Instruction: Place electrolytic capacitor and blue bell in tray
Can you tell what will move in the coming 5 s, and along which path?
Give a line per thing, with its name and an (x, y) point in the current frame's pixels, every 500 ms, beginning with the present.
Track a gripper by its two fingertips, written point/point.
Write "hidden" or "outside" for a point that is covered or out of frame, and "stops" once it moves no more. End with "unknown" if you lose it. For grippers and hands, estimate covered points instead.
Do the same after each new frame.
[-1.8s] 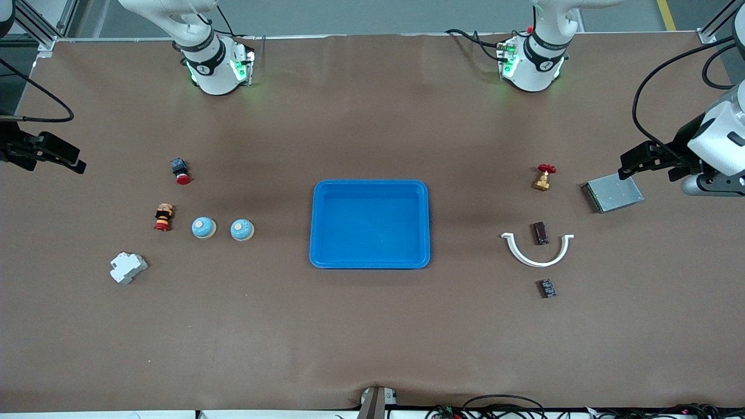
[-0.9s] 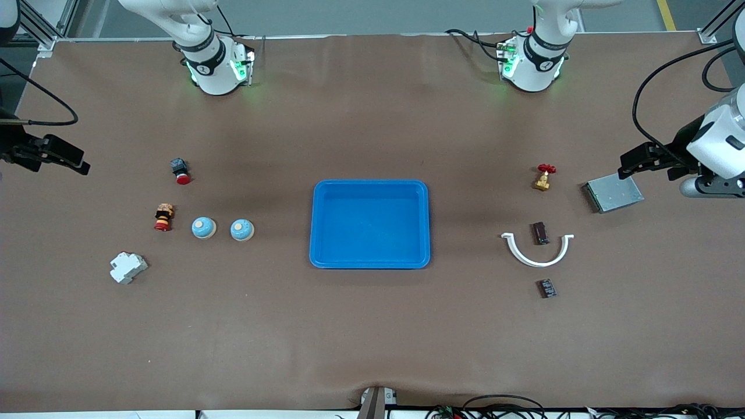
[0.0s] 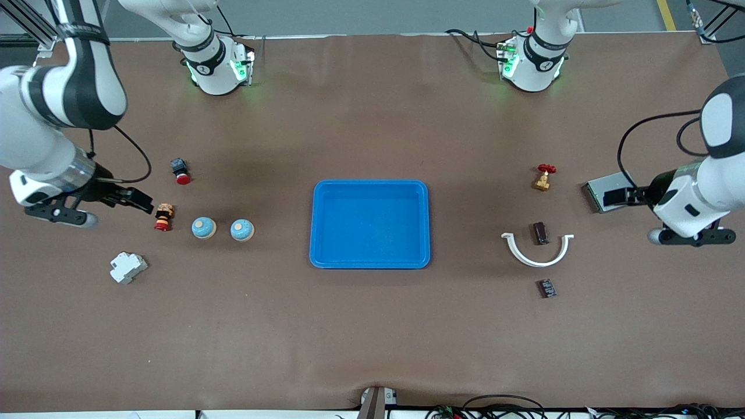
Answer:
light blue bell: (204, 228) (204, 228) (204, 228) (204, 228) (204, 228) (203, 227) (203, 226) (208, 219) (214, 211) stops
robot's left gripper: (606, 203)/(646, 202) (589, 240)/(626, 236) (564, 262)/(597, 254) (552, 282)/(583, 274) (528, 292)/(557, 282) (536, 296)/(564, 285) (542, 297)/(569, 285) (536, 296)/(562, 282) (534, 297)/(559, 283) (534, 295)/(556, 283) (541, 294)/(550, 289)
robot's right gripper: (116, 204)/(150, 210) (158, 221)/(188, 228) (174, 233)/(202, 240) (179, 232)/(206, 239) (183, 228)/(210, 234) (183, 227)/(210, 234) (188, 229)/(208, 234) (191, 228)/(208, 233) (196, 222)/(206, 225) (193, 218)/(211, 223) (194, 212)/(221, 219)

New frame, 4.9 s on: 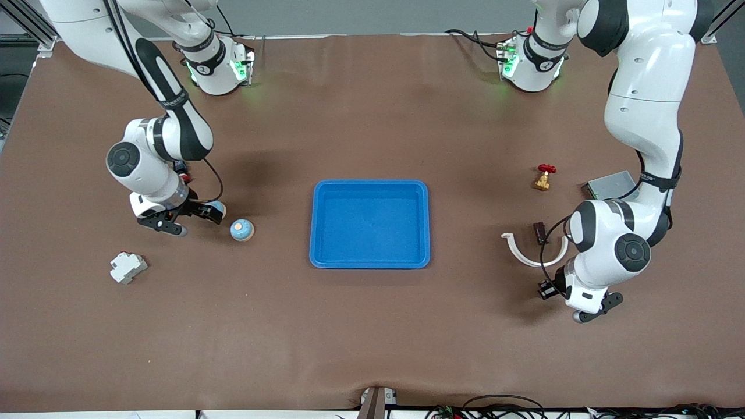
light blue bell: (214, 211) (214, 211) (214, 210) (218, 207) (223, 205) (247, 202) (283, 199) (319, 196) (335, 206) (340, 212) (342, 213)
black electrolytic capacitor: (547, 289) (558, 271) (556, 254) (493, 245) (429, 236) hidden hidden hidden hidden hidden hidden
robot's left gripper: (541, 294)/(550, 288) (547, 286)/(556, 281) (555, 250)/(566, 244) (463, 219)/(473, 212) (411, 226)/(420, 219) (400, 222)/(407, 214) (397, 217)/(404, 209) (400, 214)/(407, 206) (400, 215)/(407, 207) (399, 215)/(407, 205) (392, 223)/(411, 201)
robot's right gripper: (192, 214)/(218, 221) (198, 208)/(224, 215) (199, 210)/(223, 216) (206, 214)/(223, 218) (211, 212)/(228, 216) (219, 194)/(237, 200) (267, 185)/(284, 194) (303, 193)/(319, 204) (320, 202)/(335, 213) (326, 209)/(341, 221) (330, 207)/(344, 219)

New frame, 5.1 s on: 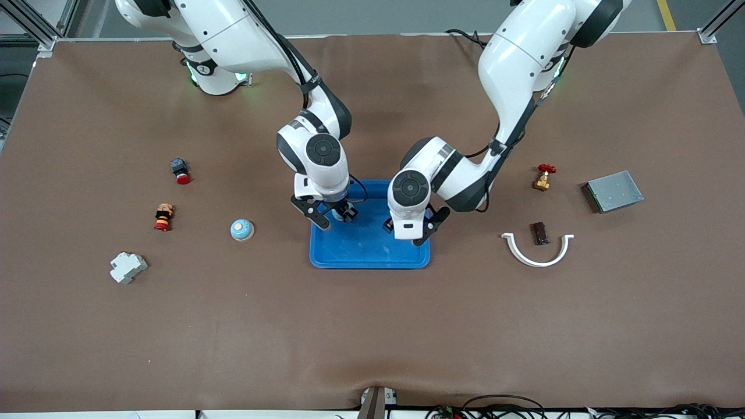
light blue bell: (242, 230) (242, 230) (242, 230) (242, 230) (242, 230) (242, 230) (242, 230) (242, 230) (258, 231) (277, 231) (307, 232)
robot's left gripper: (393, 223)/(413, 201) (423, 224)/(448, 202) (479, 227)/(510, 208) (537, 223)/(572, 210) (577, 230)/(611, 222) (557, 238)/(591, 233) (563, 242)/(597, 236) (551, 248)/(584, 243) (538, 242)/(570, 237) (528, 239)/(558, 234) (529, 239)/(559, 233)
robot's right gripper: (331, 207)/(345, 218) (330, 207)/(348, 222) (322, 201)/(346, 218) (266, 217)/(295, 229) (228, 230)/(257, 238) (218, 232)/(246, 238) (222, 230)/(250, 235) (225, 229)/(252, 235) (232, 231)/(251, 235) (267, 229)/(285, 236) (296, 226)/(314, 237)

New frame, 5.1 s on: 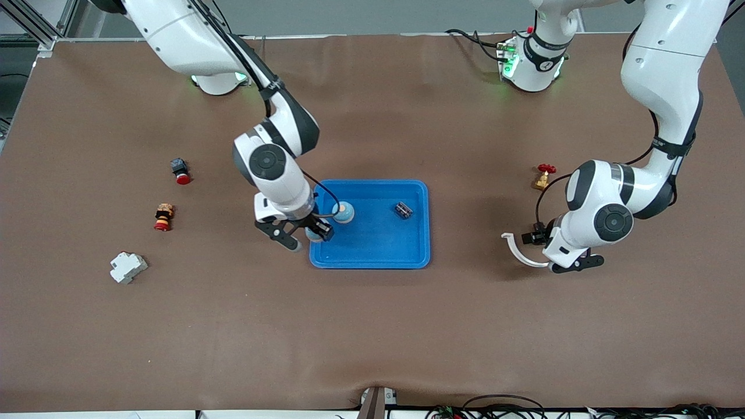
light blue bell: (317, 232) (333, 235) (339, 236) stops
dark brown electrolytic capacitor: (540, 233) (540, 233) (540, 233) (534, 235) (514, 240) (494, 245) (450, 245) (419, 246) (407, 248) stops
robot's left gripper: (528, 238)/(558, 232) (524, 236)/(554, 230) (527, 235)/(548, 230) (533, 236)/(542, 233) (532, 245)/(542, 242) (501, 249)/(510, 244) (447, 237)/(455, 231) (421, 242)/(428, 235) (404, 249)/(411, 242) (396, 247)/(403, 240) (397, 247)/(403, 240)
robot's right gripper: (307, 227)/(325, 237) (324, 230)/(341, 241) (331, 232)/(347, 244) (334, 232)/(350, 244) (333, 232)/(349, 244) (332, 231)/(355, 249) (311, 223)/(339, 240) (243, 224)/(277, 237) (157, 219)/(197, 225) (90, 194)/(135, 199) (70, 176)/(117, 179)

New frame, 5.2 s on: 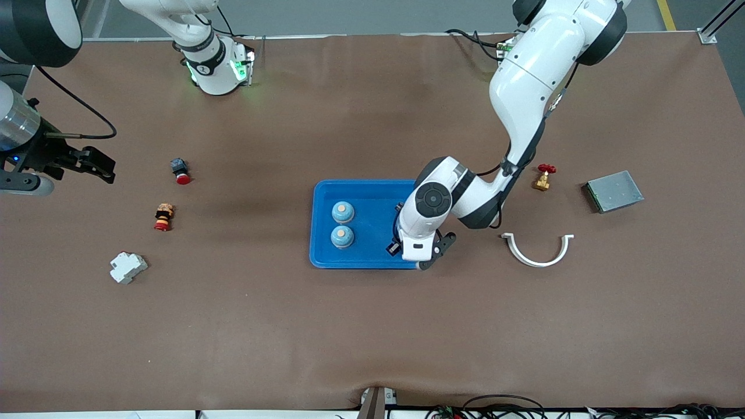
robot's left gripper: (397, 247)/(404, 240) (391, 257)/(411, 237) (415, 255)/(440, 234) (487, 239)/(521, 224) (559, 217)/(597, 211) (572, 205)/(611, 204) (605, 199)/(650, 199) (615, 203)/(663, 203) (616, 207)/(663, 207) (629, 208)/(677, 207) (633, 207)/(682, 205)
robot's right gripper: (64, 176)/(111, 179) (52, 175)/(99, 177) (28, 167)/(76, 169) (21, 165)/(69, 167) (21, 165)/(69, 167) (33, 164)/(78, 164) (33, 163)/(78, 164) (31, 164)/(76, 164) (29, 164)/(75, 163) (32, 164)/(76, 165) (36, 165)/(81, 166)

